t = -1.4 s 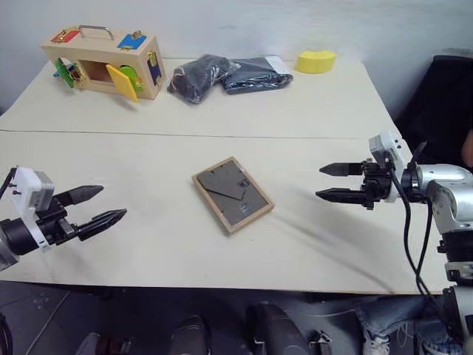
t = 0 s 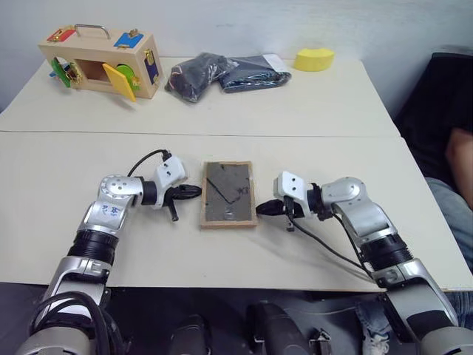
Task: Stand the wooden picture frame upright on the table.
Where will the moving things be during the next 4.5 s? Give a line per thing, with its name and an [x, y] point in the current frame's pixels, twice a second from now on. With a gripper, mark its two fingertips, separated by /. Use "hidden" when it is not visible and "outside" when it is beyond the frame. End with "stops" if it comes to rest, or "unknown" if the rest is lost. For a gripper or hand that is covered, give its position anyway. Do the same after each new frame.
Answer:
wooden picture frame: [228, 195] [228, 194] [230, 192] [228, 188] [234, 177] [236, 175] [235, 172] [237, 172] [233, 169] [231, 157]
left gripper: [202, 190]/[202, 192] [211, 197]/[212, 198] [221, 207]/[223, 205] [226, 214]/[229, 210] [229, 210]/[232, 206] [229, 208]/[232, 203] [228, 205]/[231, 201] [228, 207]/[231, 203] [173, 188]/[177, 195] [163, 180]/[174, 208]
right gripper: [256, 209]/[256, 212] [253, 210]/[253, 213] [251, 211]/[251, 214] [248, 203]/[247, 210] [247, 163]/[240, 190] [254, 150]/[245, 184] [277, 153]/[272, 188] [259, 151]/[257, 165] [249, 149]/[248, 157] [241, 175]/[239, 179]

